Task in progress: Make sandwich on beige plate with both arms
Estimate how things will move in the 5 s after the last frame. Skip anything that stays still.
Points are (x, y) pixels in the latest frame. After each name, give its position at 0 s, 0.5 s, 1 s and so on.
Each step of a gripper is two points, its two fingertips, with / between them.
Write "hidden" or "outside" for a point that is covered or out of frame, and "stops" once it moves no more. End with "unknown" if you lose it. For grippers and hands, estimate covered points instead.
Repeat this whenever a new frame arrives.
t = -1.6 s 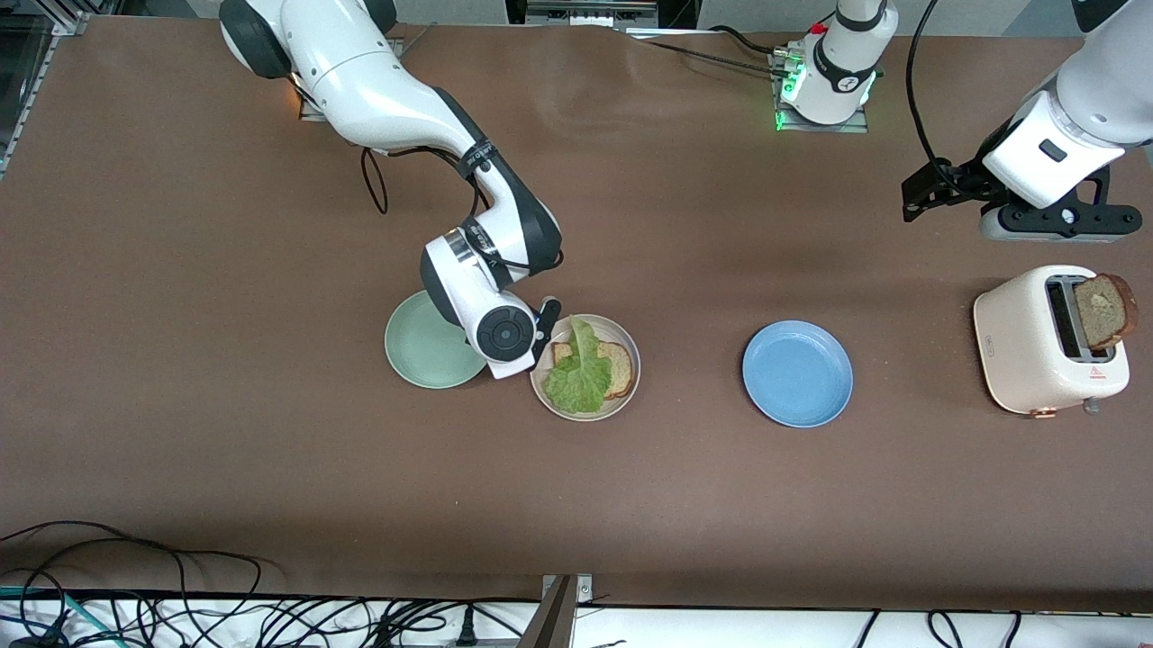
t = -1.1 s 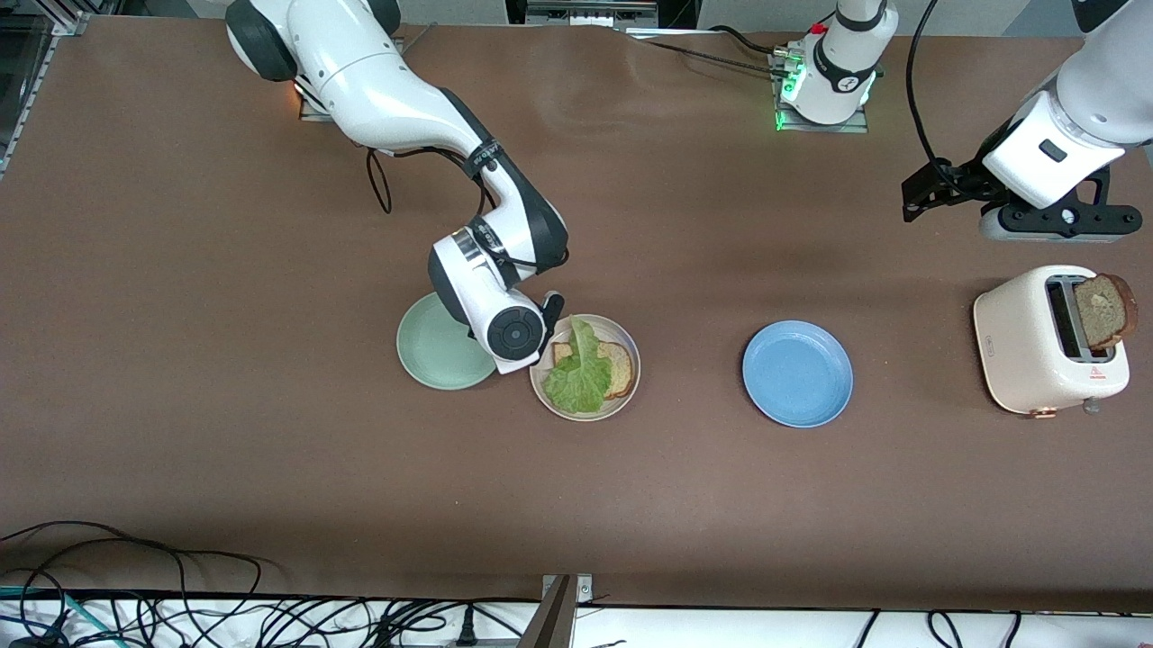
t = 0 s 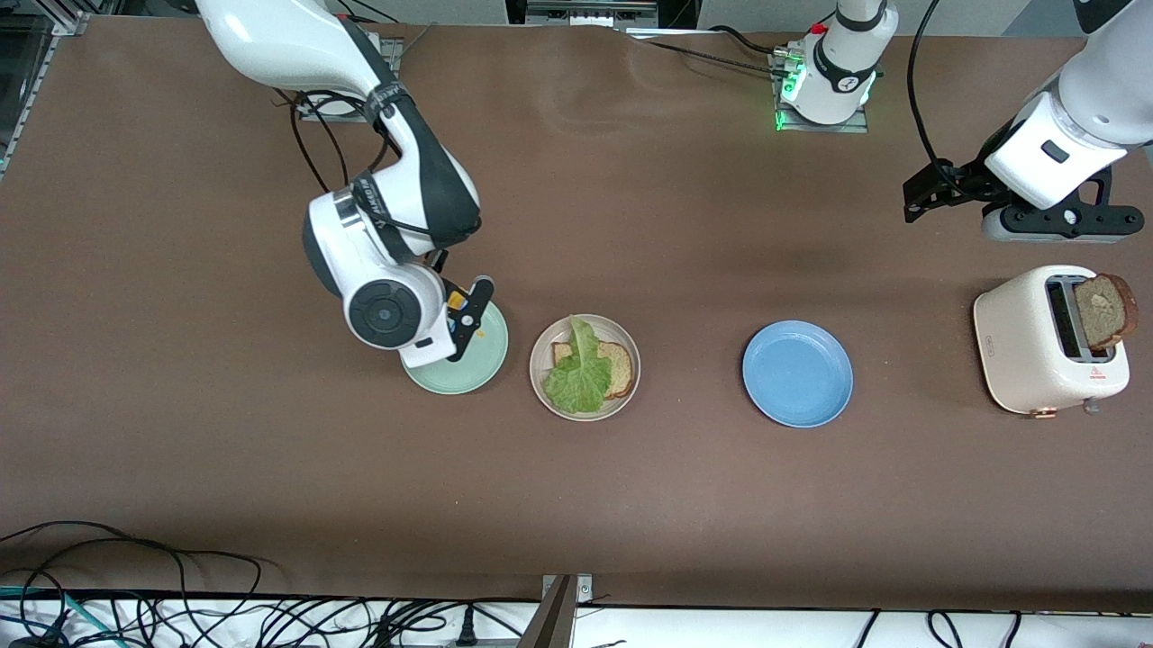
yellow mustard bottle: (454, 301) (384, 308) (314, 316) (288, 324) (280, 332) (290, 339) (320, 344) (325, 346) (324, 345) (324, 342) (322, 335)
robot's left gripper: (909, 214)/(981, 216) (909, 214)/(981, 216) (909, 214)/(981, 216) (906, 214)/(978, 216) (903, 215)/(975, 217) (903, 222)/(973, 223) (981, 256)/(1049, 255) (1070, 283)/(1139, 276) (1111, 298)/outside (1099, 308)/outside (1098, 308)/outside
robot's right gripper: (424, 288)/(428, 279) (384, 293)/(389, 284) (308, 312)/(314, 303) (244, 331)/(252, 322) (260, 345)/(268, 337) (290, 344)/(297, 336) (319, 350)/(326, 343) (322, 348)/(329, 341) (322, 348)/(329, 341) (315, 352)/(333, 333) (303, 347)/(327, 320)

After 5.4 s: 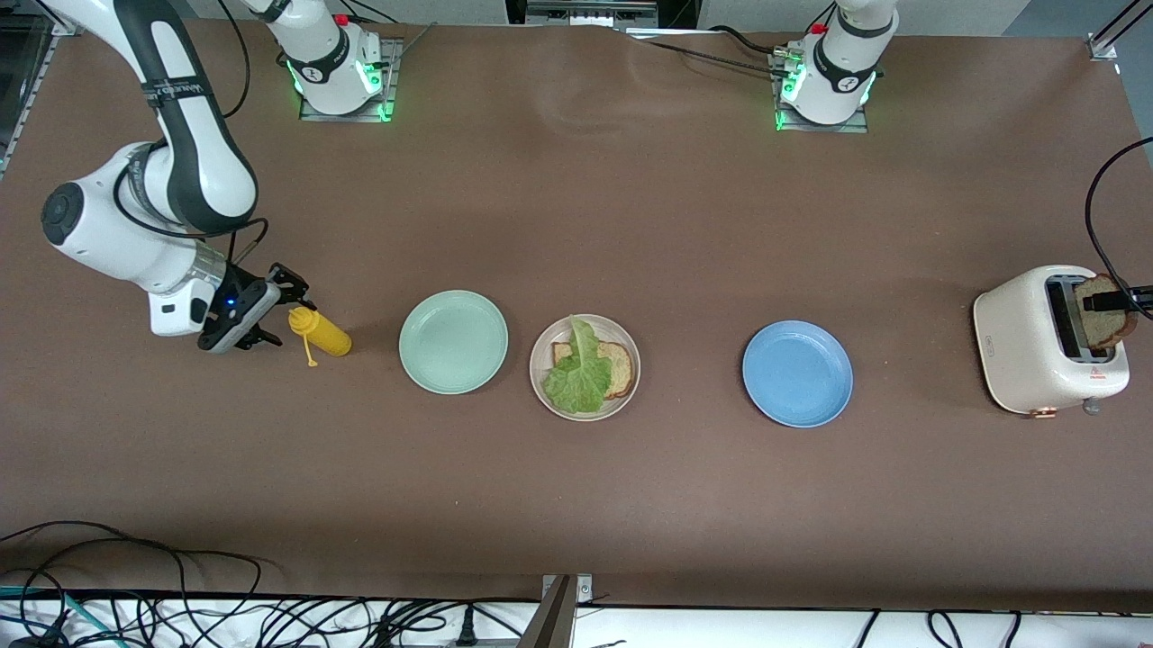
bread slice: (1101, 313) (1101, 311) (1110, 306) (1066, 290) (952, 289) (814, 294) (693, 303) (614, 339) (575, 355) (581, 360) (590, 366)
robot's left gripper: (1088, 303)/(1142, 299) (1099, 303)/(1110, 303) (1129, 290)/(1135, 290) (1106, 270)/(1112, 270) (955, 266)/(959, 269) (819, 279)/(822, 282) (714, 290)/(716, 293) (624, 333)/(626, 334) (587, 344)/(589, 345) (595, 350)/(601, 354) (612, 356)/(632, 370)
robot's right gripper: (277, 341)/(309, 309) (261, 330)/(299, 301) (216, 307)/(263, 285) (179, 257)/(234, 246) (93, 218)/(167, 210) (75, 217)/(147, 212) (77, 212)/(153, 211) (89, 219)/(164, 218) stops

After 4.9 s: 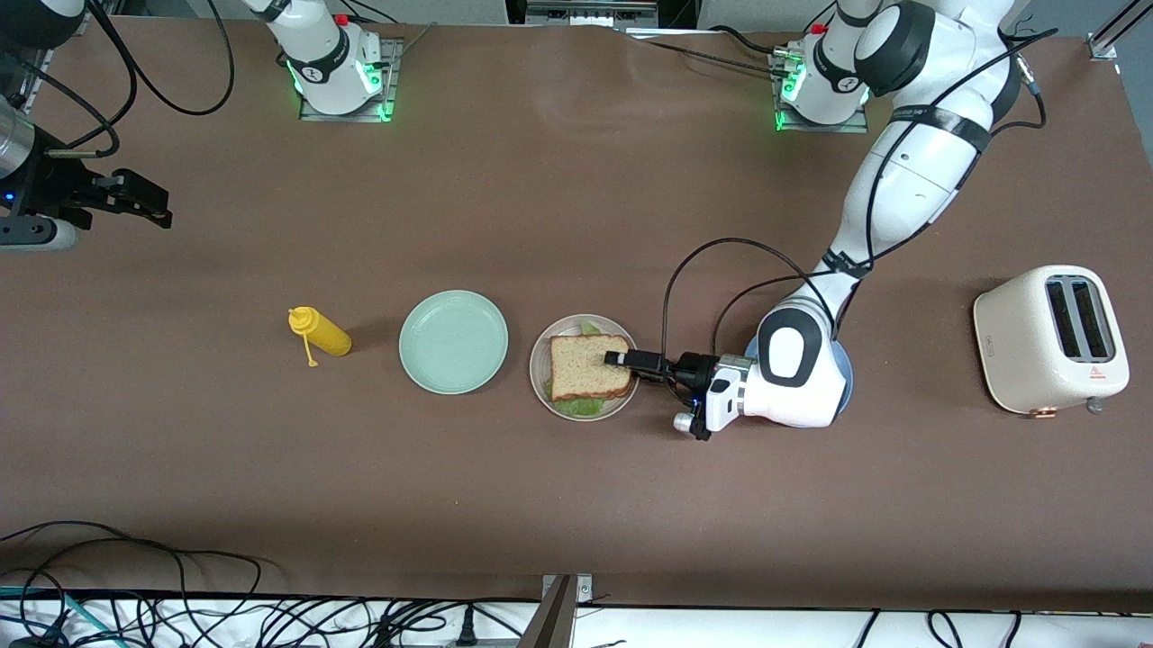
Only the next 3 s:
robot's left gripper: (607, 356)/(622, 367) (628, 358)/(658, 374) (686, 346)/(728, 365) (803, 316)/(860, 335) (879, 264)/(949, 278) (921, 229)/(995, 235) (918, 219)/(992, 226)

